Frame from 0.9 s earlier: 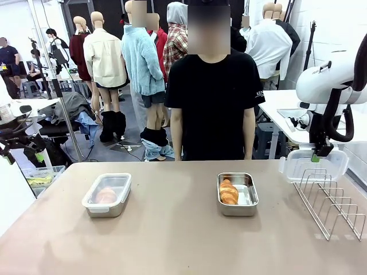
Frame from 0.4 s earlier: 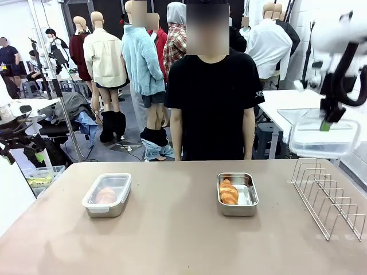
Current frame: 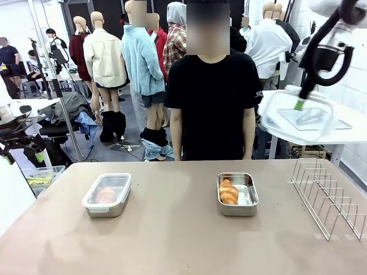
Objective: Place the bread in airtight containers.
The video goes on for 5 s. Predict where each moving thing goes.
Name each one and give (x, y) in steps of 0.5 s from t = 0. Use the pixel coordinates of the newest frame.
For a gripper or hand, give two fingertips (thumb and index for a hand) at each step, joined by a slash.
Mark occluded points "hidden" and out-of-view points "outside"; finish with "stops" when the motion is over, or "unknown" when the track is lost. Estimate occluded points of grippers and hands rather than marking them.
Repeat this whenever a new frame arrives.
clear plastic lid with white rim: (296, 115) (281, 110) (269, 105) (269, 105) (269, 104) (255, 108) (241, 110) (229, 111) (224, 112) (223, 114) (224, 122)
hand on the left: outside outside outside outside outside outside outside outside outside (185, 160)/(181, 167) (204, 137)/(203, 147)
hand on the right: outside outside (237, 97)/(271, 105) (238, 98)/(270, 101) (239, 98)/(270, 98) (245, 102)/(262, 105) (240, 105)/(248, 111) (228, 106)/(232, 113) (222, 107)/(223, 114) (224, 109)/(222, 116) (232, 112)/(231, 123)
robot's right gripper: (294, 110)/(294, 110) (271, 100)/(270, 100) (271, 101)/(270, 100) (271, 100)/(270, 100) (273, 101)/(271, 100) (300, 103)/(297, 102) (334, 123)/(346, 129) (340, 129)/(352, 140) stops

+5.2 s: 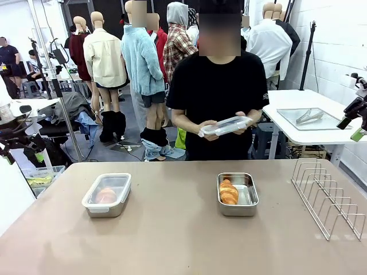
clear plastic lid with white rim: (225, 126) (232, 137) (233, 163) (239, 188) stops
hand on the left: (217, 122)/(218, 134) (218, 137)/(216, 144) (216, 162)/(210, 171) (222, 186)/(217, 202) (227, 186)/(225, 201) (233, 190)/(232, 201) (234, 191)/(234, 202) (240, 197)/(240, 210) (246, 201)/(242, 214) (241, 201)/(239, 213) (206, 160)/(203, 166)
hand on the right: (236, 113)/(236, 126) (248, 134)/(247, 142) (249, 160)/(256, 169) (255, 184)/(267, 191) (250, 185)/(258, 198) (246, 191)/(253, 202) (245, 192)/(249, 201) (233, 176)/(234, 185) (230, 172)/(229, 178) (231, 174)/(229, 178) (244, 148)/(244, 151)

